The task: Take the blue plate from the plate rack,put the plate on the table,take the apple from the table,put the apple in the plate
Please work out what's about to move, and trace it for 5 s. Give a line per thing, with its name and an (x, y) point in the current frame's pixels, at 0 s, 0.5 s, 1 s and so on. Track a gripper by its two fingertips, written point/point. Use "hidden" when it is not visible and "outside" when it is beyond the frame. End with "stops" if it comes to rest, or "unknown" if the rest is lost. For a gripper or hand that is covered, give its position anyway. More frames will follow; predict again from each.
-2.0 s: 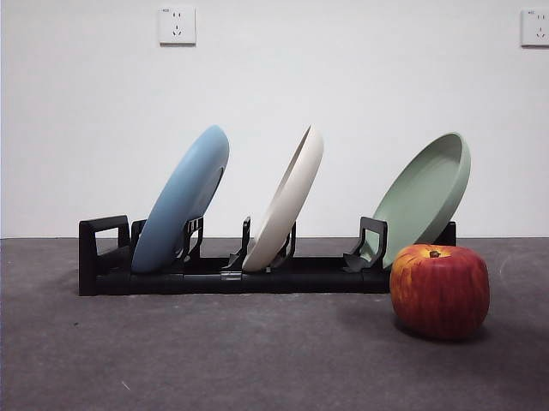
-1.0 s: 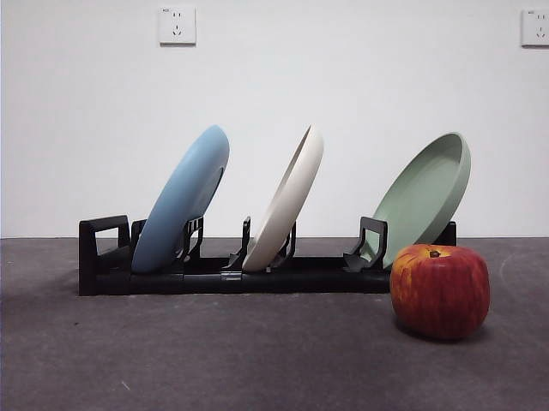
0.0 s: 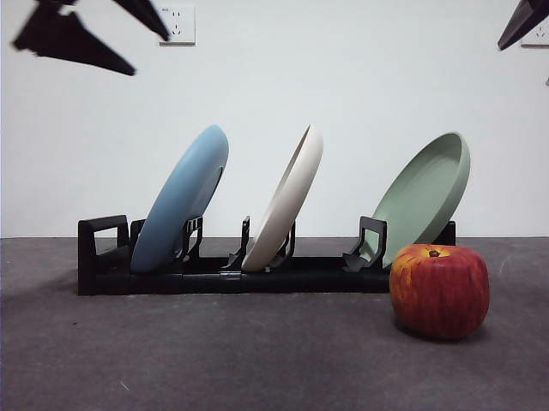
blue plate: (181, 199) (181, 199) (182, 165) (183, 43) hidden (213, 291) (202, 311) (194, 326) stops
red apple: (439, 291) (439, 291) (439, 291) (439, 291) (439, 291) (439, 291) (439, 291) (439, 291) (440, 291) (422, 272) (313, 199)
left gripper: (168, 39)/(135, 73) (229, 134)/(190, 152) (226, 143)/(216, 143) outside outside (287, 300)/(280, 295) (299, 309)/(266, 284) outside outside outside outside
right gripper: (499, 49)/(546, 84) (499, 49)/(546, 84) (499, 49)/(546, 84) (499, 49)/(545, 84) (499, 49)/(545, 84) (500, 49)/(546, 84) (496, 48)/(544, 86) (445, 79)/(512, 116) (389, 210)/(472, 216) (374, 287)/(463, 275) (262, 198)/(352, 217)

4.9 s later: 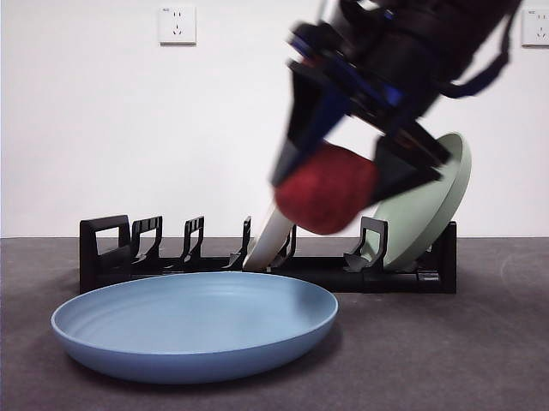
red apple: (325, 187) (264, 248) (224, 286) (208, 288) stops
left gripper: outside outside outside outside outside outside outside (73, 56)/(68, 64) (37, 38)/(32, 46) outside outside
right gripper: (274, 184)/(364, 205) (211, 253)/(304, 261) (170, 298)/(266, 296) (151, 291)/(258, 304) (166, 124)/(266, 166) outside (434, 28)/(439, 34) (418, 138)/(423, 146) stops

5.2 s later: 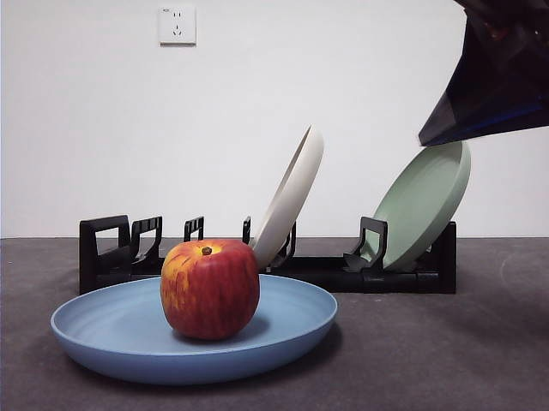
right gripper: (419, 136)/(423, 146) (436, 123)/(441, 133) (461, 104)/(467, 115) outside outside outside outside outside outside outside outside

